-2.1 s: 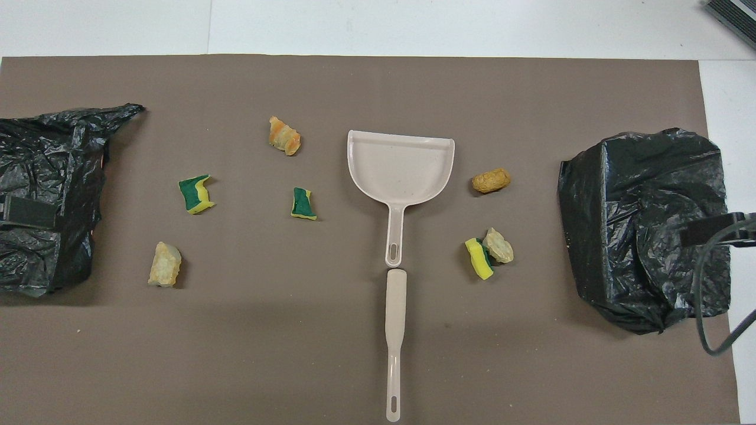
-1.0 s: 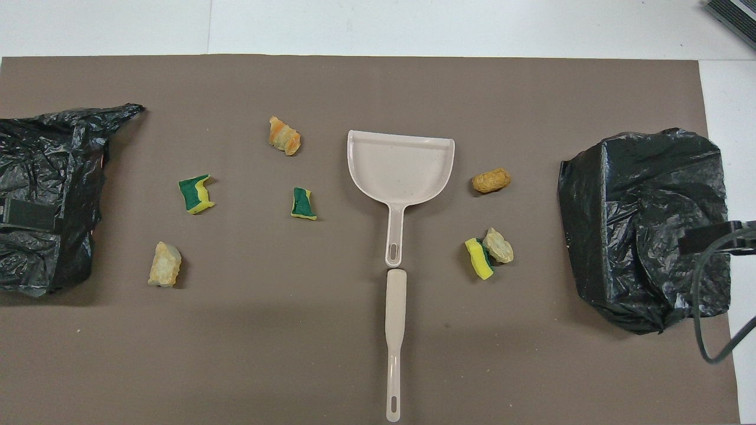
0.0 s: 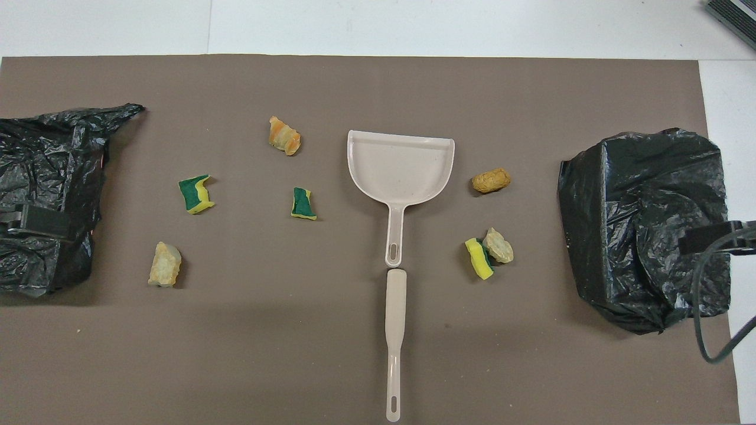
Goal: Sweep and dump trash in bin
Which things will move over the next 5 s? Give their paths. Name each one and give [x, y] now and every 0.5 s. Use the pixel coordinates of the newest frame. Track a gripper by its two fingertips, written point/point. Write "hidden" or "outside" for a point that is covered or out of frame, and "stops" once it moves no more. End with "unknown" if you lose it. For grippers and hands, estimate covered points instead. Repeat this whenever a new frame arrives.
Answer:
beige hand brush: [395, 342] [395, 342] [395, 342] [395, 342] [395, 342] [395, 342] [395, 342] [395, 342] [381, 334] [350, 310] [290, 273]
left gripper: [71, 218]/[68, 237] [102, 230]/[100, 247] [177, 235]/[176, 253] [282, 264]/[280, 282] [368, 304]/[367, 319] [390, 346]/[409, 346] [385, 378]/[404, 378] [388, 373]/[401, 373] [376, 362]/[387, 362] [347, 336]/[357, 335] [292, 299]/[302, 296]
right gripper: [679, 236]/[682, 253] [679, 236]/[682, 253] [679, 236]/[682, 253] [679, 237]/[682, 254] [679, 238]/[682, 255] [679, 239]/[681, 255] [666, 241]/[668, 259] [622, 228]/[624, 247] [600, 226]/[603, 245] [576, 227]/[578, 246] [510, 218]/[512, 237]

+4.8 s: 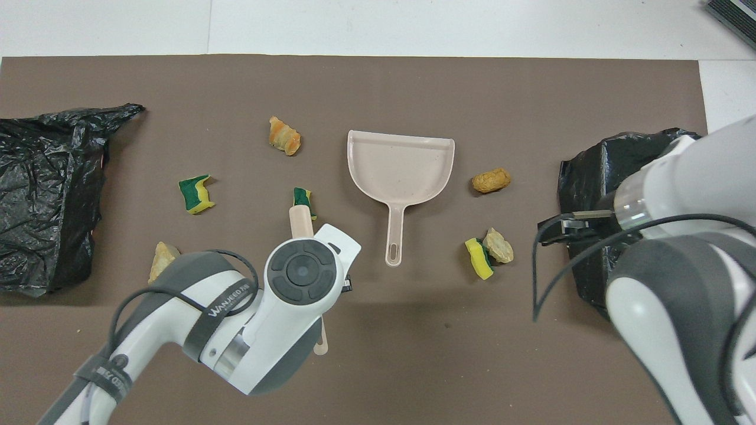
beige dustpan: [399, 182] [399, 182] [399, 182] [399, 182] [399, 182] [399, 182] [394, 177] [390, 193] [387, 215] [380, 229] [372, 236]
beige hand brush: [311, 279] [251, 262] [185, 271] [169, 284] [180, 272] [200, 259] [246, 260] [250, 227] [241, 182] [251, 169] [245, 203]
green and yellow sponge piece: [196, 194] [196, 194] [196, 194] [196, 194] [197, 193] [212, 183] [218, 180] [220, 179] [220, 179] [222, 182] hidden
orange-crusted bread piece: [283, 136] [283, 136] [283, 136] [283, 136] [283, 136] [283, 136] [283, 136] [283, 136] [283, 136] [285, 138] [276, 152]
pale yellow bread chunk: [164, 264] hidden hidden hidden [195, 243] [226, 224] [281, 237] [294, 241] stops
left gripper: [310, 305]/[320, 302] [258, 288]/[267, 283] [192, 290]/[202, 285] [176, 306]/[185, 301] [180, 293]/[191, 291] [195, 276]/[206, 276] [238, 279]/[248, 281] [240, 246]/[251, 248] [230, 200]/[241, 204] [239, 189]/[249, 194] [229, 218]/[239, 224]
right gripper: [537, 224]/[540, 243] [458, 208]/[459, 226] [405, 200]/[410, 214] [392, 224]/[406, 229] [389, 236]/[400, 236] [389, 235]/[399, 235] [395, 232]/[406, 231] [415, 235]/[420, 238] [439, 240]/[436, 248] [437, 248]/[433, 258] [425, 254]/[422, 263]

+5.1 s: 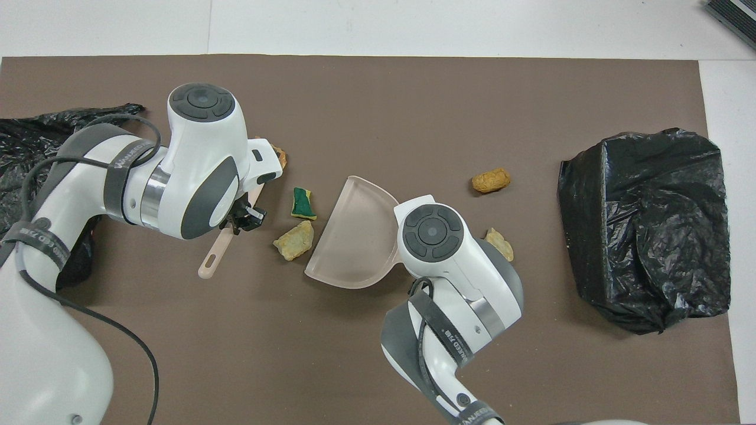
beige dustpan: [370, 237] [370, 237] [368, 238] [360, 240] [360, 240] [360, 240] [363, 237] [375, 224] [467, 195] [586, 191] [704, 234]
beige hand brush: [242, 212] [214, 241] [200, 232] [151, 196] [189, 218] [256, 248] [305, 269] [266, 249] [265, 250] [301, 278] [331, 324]
green and yellow sponge piece: hidden hidden hidden [207, 190] [222, 195] [289, 216] [347, 230] [357, 218] [443, 189] [552, 186] [675, 232]
small green and yellow sponge piece: [304, 204] [304, 204] [304, 204] [304, 204] [307, 204] [329, 204] [350, 202] [365, 187] [457, 154] [567, 147] [683, 193]
orange-crusted bread piece: [273, 156] [244, 201] [241, 204] [239, 202] [249, 204] [313, 216] [368, 224] [383, 212] [474, 183] [586, 178] [709, 221]
pale yellow bread chunk: [294, 241] [294, 241] [293, 241] [289, 242] [294, 244] [330, 255] [362, 262] [375, 250] [463, 225] [578, 224] [710, 268]
left gripper: [226, 227]/[235, 233] [197, 251]/[206, 257] [184, 243]/[193, 249] [141, 215]/[152, 217] [180, 237]/[191, 239] [248, 268]/[259, 269] [296, 289]/[307, 290] [257, 269]/[268, 270] [260, 269]/[270, 269] [297, 300]/[307, 300] [328, 353]/[339, 351]
right gripper: [423, 255]/[419, 264] [423, 255]/[419, 264] [421, 256]/[418, 265] [413, 259]/[409, 268] [413, 259]/[409, 268] [413, 259]/[409, 268] [416, 257]/[411, 266] [431, 247]/[426, 256] [541, 227]/[535, 238] [680, 229]/[674, 241] outside

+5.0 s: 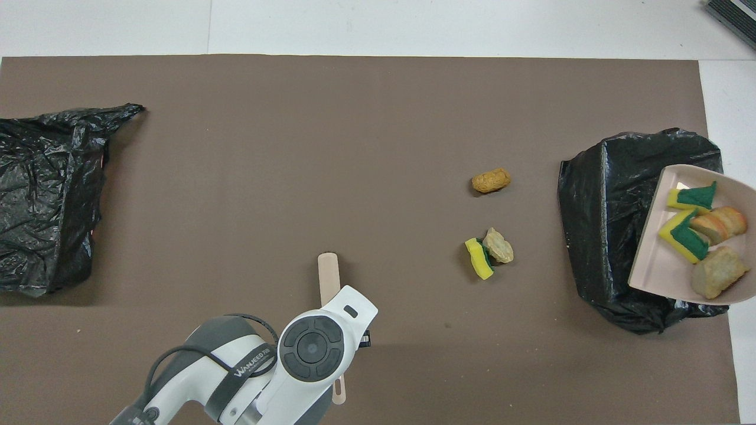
beige dustpan: [712, 237] [723, 264] [718, 267] [719, 267] [736, 274] [657, 248] [542, 204] [445, 165] [380, 140] [353, 143] [344, 155]
green and yellow sponge piece: [684, 236] [674, 261] [625, 261] [625, 261] [625, 261] [625, 261] hidden hidden [626, 257] stops
small green and yellow sponge piece: [692, 197] [671, 222] [620, 220] [619, 224] [619, 223] [619, 223] hidden hidden [619, 223] stops
orange-crusted bread piece: [718, 224] [706, 242] [654, 244] [654, 244] [652, 248] [652, 248] hidden hidden [657, 254] stops
pale yellow bread chunk: [719, 272] [715, 289] [640, 290] [640, 290] [641, 290] [640, 287] [639, 283] hidden [638, 284] stops
left gripper: [331, 357]/[341, 355] [325, 274]/[325, 289] [231, 220]/[230, 238] [216, 218]/[214, 237] [95, 200]/[90, 219] [68, 177]/[64, 196] [60, 176]/[56, 195] stops
right gripper: outside outside outside outside outside outside [625, 243]/[617, 255] [481, 221]/[479, 227] [369, 198]/[381, 199] [341, 198]/[352, 199] [334, 207]/[346, 208]

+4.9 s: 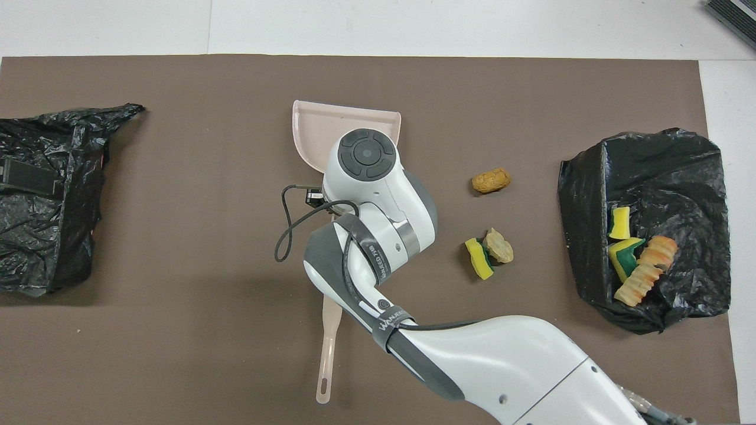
beige dustpan: [344, 155] [344, 156] [344, 156] [344, 156] [344, 156] [344, 156] [344, 156] [343, 156] [336, 155] [326, 152] [327, 166]
beige hand brush: [331, 325] [331, 325] [331, 325] [331, 325] [331, 325] [333, 326] [344, 333] [435, 306] [529, 243] [527, 217] [492, 227]
golden brown nugget: [490, 181] [490, 181] [490, 181] [490, 181] [490, 181] [490, 181] [490, 181] [490, 181] [490, 181] [487, 182] [454, 196]
left gripper: [55, 176]/[53, 195] [56, 176]/[53, 195] [66, 176]/[63, 195] [155, 171]/[153, 191] [304, 175]/[302, 193] [332, 197]/[349, 199] [334, 205]/[345, 205] [333, 205]/[343, 206] [325, 203]/[336, 204] [292, 199]/[302, 203] [276, 198]/[284, 206]
right gripper: [334, 207]/[345, 208] [331, 207]/[350, 207] [333, 247]/[352, 247] [319, 337]/[339, 337] [319, 358]/[334, 358] [329, 359]/[339, 359] [339, 366]/[350, 366] [436, 332]/[447, 330] [531, 269]/[542, 266] [529, 241]/[540, 237] [493, 248]/[504, 245]

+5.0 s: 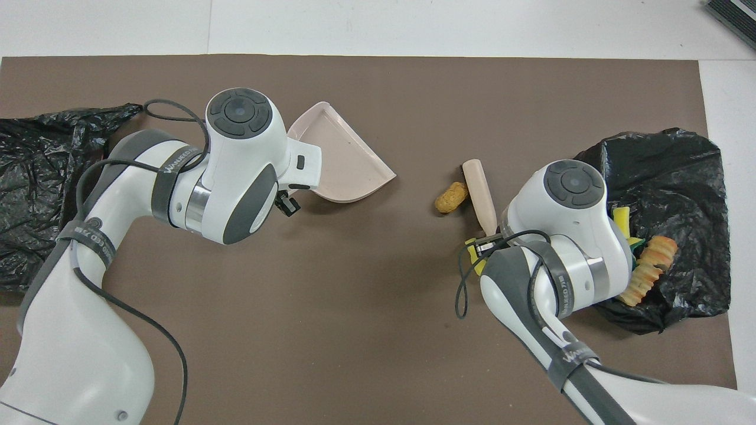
beige dustpan: [327, 168] [338, 192] [358, 232] [361, 240] [374, 255] [382, 265] [382, 268] [378, 265] [364, 247] [321, 208] [220, 158]
beige hand brush: [489, 228] [464, 237] [439, 245] [432, 251] [523, 287] [523, 305] [479, 314] [436, 313] [448, 303] [465, 335] [398, 360]
golden brown nugget: [451, 197] [431, 208] [412, 216] [391, 221] [404, 234] [410, 242] [410, 246] [397, 242] [377, 226] [334, 188] [237, 135]
yellow and green sponge piece: [480, 259] hidden hidden hidden [459, 262] [459, 263] [432, 278] [406, 290] [388, 275] [346, 240] [249, 195]
small beige bread piece: hidden hidden hidden hidden [494, 248] [496, 246] [446, 255] [409, 260] [392, 248] [349, 209] [254, 159]
left gripper: [275, 198]/[282, 207] [282, 211]/[287, 221] [304, 238]/[306, 249] [306, 245]/[307, 255] [319, 262]/[322, 273] [330, 274]/[332, 285] [330, 278]/[332, 289] [323, 273]/[326, 284] [304, 255]/[307, 266] [255, 217]/[257, 227] [141, 171]/[143, 182]
right gripper: [490, 249]/[501, 246] [463, 257]/[474, 255] [434, 265]/[445, 265] [429, 272]/[439, 272] [521, 311]/[532, 310] [522, 326]/[533, 325] [479, 339]/[490, 336] [436, 339]/[448, 337] [448, 330]/[460, 328] [464, 366]/[478, 364] [392, 391]/[404, 391]

